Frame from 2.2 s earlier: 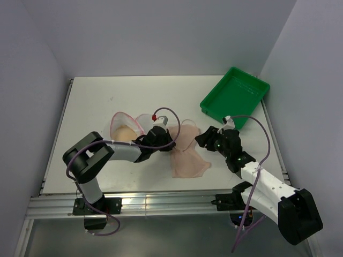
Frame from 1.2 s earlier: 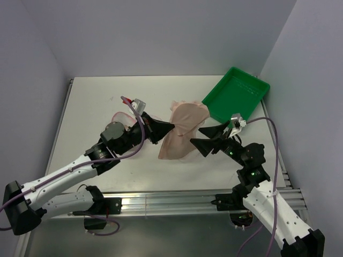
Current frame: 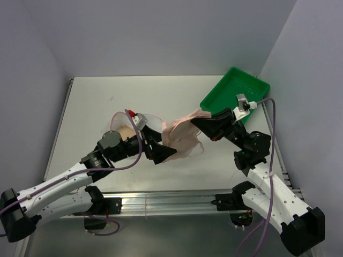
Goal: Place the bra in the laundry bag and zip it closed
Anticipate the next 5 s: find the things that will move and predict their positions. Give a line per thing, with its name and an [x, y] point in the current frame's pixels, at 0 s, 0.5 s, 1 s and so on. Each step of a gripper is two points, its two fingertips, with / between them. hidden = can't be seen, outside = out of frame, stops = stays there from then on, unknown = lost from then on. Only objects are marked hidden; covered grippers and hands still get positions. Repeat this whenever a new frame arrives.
pale pink bra: [183, 134] [180, 131] [179, 134] [174, 135] [162, 136] [166, 150] [169, 156] [173, 150] [172, 146] [165, 136] [147, 119]
robot's left gripper: [168, 137]/[176, 149] [175, 142]/[175, 142] [173, 135]/[173, 135] [165, 126]/[165, 126] [159, 128]/[159, 128] [166, 143]/[166, 143] [168, 147]/[168, 147] [164, 139]/[168, 146] [128, 115]/[144, 117] [106, 132]/[117, 126] [111, 132]/[111, 132]
robot's right gripper: [192, 118]/[192, 118] [192, 118]/[192, 118] [195, 128]/[195, 128] [192, 146]/[196, 135] [193, 148]/[199, 133] [180, 139]/[182, 126] [174, 163]/[168, 147] [169, 155]/[168, 150] [169, 149]/[169, 148] [165, 137]/[166, 136] [142, 117]/[143, 117]

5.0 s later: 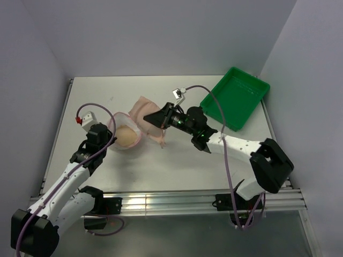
pale pink bra: [148, 119] [132, 132] [142, 141] [149, 139] [151, 138] [154, 139] [155, 138] [154, 138] [158, 140] [163, 142] [163, 148]
white mesh laundry bag with pink zipper: [130, 131] [132, 132] [146, 134] [154, 134] [158, 137] [159, 137] [161, 137] [161, 137] [163, 137] [166, 139] [164, 142]
robot's left gripper: [110, 132]/[110, 132] [118, 130]/[118, 130] [131, 131]/[131, 131] [140, 139]/[140, 139] [141, 141]/[141, 141] [138, 138]/[138, 138] [137, 138]/[137, 138] [138, 138]/[138, 138] [143, 138]/[143, 138] [149, 136]/[149, 136] [151, 133]/[151, 133]
robot's right gripper: [144, 117]/[145, 117] [125, 130]/[126, 130] [129, 133]/[130, 133] [137, 125]/[138, 126] [143, 125]/[156, 129] [153, 133]/[169, 133] [193, 145]/[205, 150] [192, 140]/[195, 143] [204, 123]/[204, 123] [190, 120]/[190, 120] [159, 137]/[159, 137]

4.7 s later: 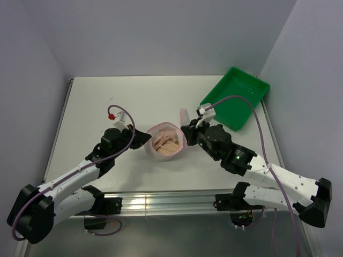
pale pink bra: [166, 143] [161, 150] hidden hidden hidden hidden hidden hidden hidden hidden hidden
white mesh laundry bag with pink zipper: [167, 139] [163, 143] [163, 143] [162, 143] [161, 141] [160, 136] [160, 135] stops
robot's left gripper: [150, 135]/[150, 135] [152, 133]/[152, 133] [147, 129]/[150, 128] [136, 125]/[148, 120] [136, 148]/[144, 145] [157, 164]/[164, 161] [170, 154]/[173, 152] [171, 154]/[174, 152] [170, 154]/[173, 152] [169, 153]/[172, 152] [169, 151]/[171, 150]
robot's right gripper: [182, 127]/[182, 127] [144, 141]/[153, 136] [174, 139]/[183, 139] [173, 151]/[183, 154] [169, 148]/[173, 150] [169, 142]/[170, 142] stops

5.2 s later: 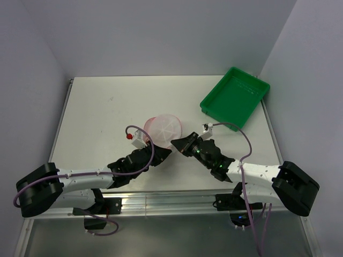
white mesh laundry bag with pink zipper: [163, 134] [163, 134] [162, 134] [159, 134] [161, 134] [159, 135] [160, 136] [160, 136] [159, 138] [157, 138] [156, 136]
robot's left gripper: [169, 150]/[171, 150] [169, 151]/[169, 151] [159, 153]/[159, 153] [158, 154]/[158, 154] [168, 150]/[168, 150] [169, 150]/[169, 150] [167, 152]/[167, 152] [168, 153]/[168, 153] [167, 153]/[167, 153] [153, 152]/[153, 152] [154, 154]/[154, 154]
robot's right gripper: [172, 141]/[172, 141] [172, 141]/[173, 141] [174, 140]/[174, 140] [166, 132]/[176, 133] [175, 145]/[181, 147] [170, 146]/[174, 148] [171, 142]/[176, 144] [169, 143]/[172, 145] [170, 142]/[170, 142] [169, 138]/[169, 138] [166, 126]/[173, 127]

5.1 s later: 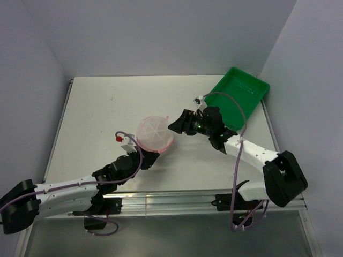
white mesh laundry bag with pink zipper: [155, 135] [162, 135] [159, 137] [155, 137] [155, 137] [162, 142] [160, 142] [156, 136] [160, 126] stops
robot's left gripper: [158, 153]/[158, 153] [166, 150]/[166, 150] [162, 151]/[162, 151] [147, 152]/[147, 152] [158, 149]/[158, 149] [163, 148]/[163, 148] [156, 150]/[156, 150] [144, 153]/[144, 153] [153, 150]/[153, 150] [137, 124]/[146, 121] [141, 116]/[150, 112]
robot's right gripper: [168, 127]/[177, 128] [168, 146]/[175, 147] [171, 143]/[171, 143] [172, 131]/[172, 131] [171, 130]/[180, 131] [168, 143]/[173, 146] [170, 138]/[170, 138] [167, 124]/[167, 124] [170, 123]/[178, 124] [166, 129]/[176, 132] [165, 126]/[175, 129]

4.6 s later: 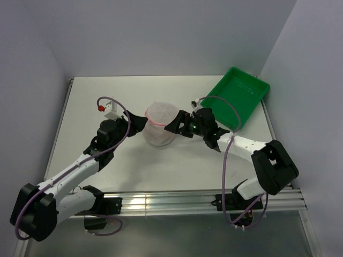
white mesh laundry bag with pink zipper: [161, 125] [160, 124] [159, 125] [162, 132] stops
robot's left gripper: [137, 122]/[146, 118] [144, 114]/[150, 111] [147, 122]/[148, 122] [147, 135]/[152, 132] [152, 141]/[156, 139] [161, 140]/[167, 139] [164, 136]/[170, 135] [164, 138]/[169, 136] [165, 134]/[169, 133] [166, 133]/[167, 133] [160, 137]/[160, 137]
robot's right gripper: [165, 128]/[176, 131] [165, 126]/[174, 129] [167, 118]/[175, 120] [166, 111]/[178, 113] [176, 129]/[183, 132] [169, 127]/[174, 131] [170, 128]/[171, 128] stops

